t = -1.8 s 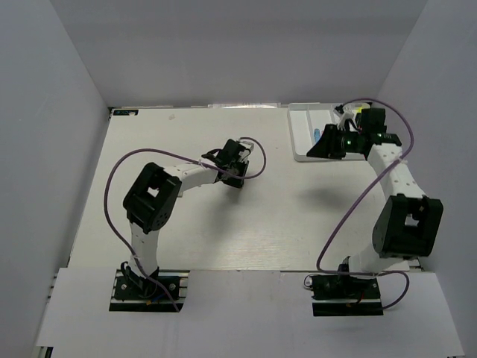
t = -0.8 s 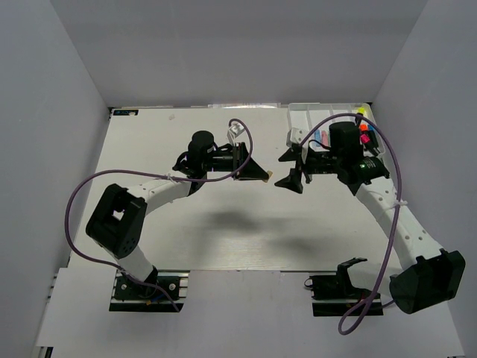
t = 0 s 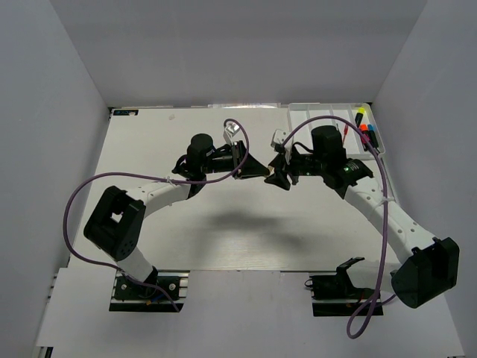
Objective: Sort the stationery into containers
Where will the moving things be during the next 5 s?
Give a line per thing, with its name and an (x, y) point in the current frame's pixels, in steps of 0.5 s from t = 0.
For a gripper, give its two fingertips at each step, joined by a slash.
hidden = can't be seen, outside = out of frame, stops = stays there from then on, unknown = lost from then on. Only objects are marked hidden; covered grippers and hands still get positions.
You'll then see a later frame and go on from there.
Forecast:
small tan eraser: (270, 171) (270, 171) hidden hidden hidden hidden hidden (300, 114) stops
long grey-white eraser: hidden hidden (180, 190) (180, 190) (180, 190) (180, 190) (180, 190) (180, 190) hidden hidden (222, 169)
robot's left gripper: (268, 173)/(269, 171) (262, 176)/(269, 168) (219, 152)/(231, 142) (201, 162)/(216, 153) (195, 164)/(210, 154) (185, 165)/(202, 156) (166, 179)/(184, 178) (169, 191)/(183, 191) (173, 192)/(185, 192) (182, 193)/(185, 193) (217, 168)/(219, 169)
robot's right gripper: (264, 179)/(268, 166) (265, 175)/(268, 167) (285, 153)/(292, 149) (291, 110)/(298, 108) (292, 115)/(299, 114) (294, 115)/(307, 113) (294, 107)/(307, 104) (296, 132)/(309, 128) (295, 138)/(307, 134) (291, 145)/(300, 143) (263, 165)/(269, 163)

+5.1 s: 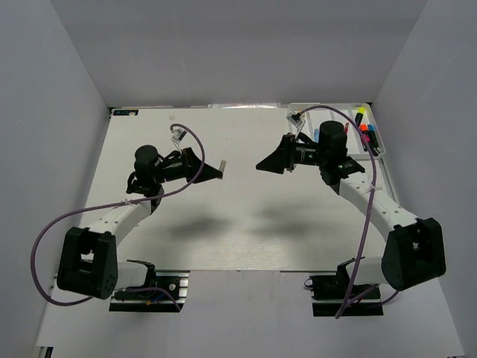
long grey-white eraser: (222, 169) (229, 168) (230, 171) (244, 157) (286, 121) (303, 137) (300, 138) stops
robot's left gripper: (222, 173)/(222, 173) (229, 172)/(228, 172) (230, 173)/(230, 173) (229, 168)/(232, 166) (197, 151)/(216, 150) (187, 162)/(208, 162) (184, 169)/(205, 170) (161, 165)/(185, 170) (131, 174)/(157, 175) (124, 181)/(151, 182) (114, 178)/(142, 177)
robot's right gripper: (256, 165)/(261, 162) (236, 163)/(238, 160) (230, 163)/(231, 161) (236, 158)/(237, 157) (288, 113)/(291, 112) (302, 134)/(305, 133) (297, 130)/(314, 123) (331, 158)/(356, 149) (329, 161)/(353, 153) (326, 166)/(349, 159) (310, 157)/(330, 147)

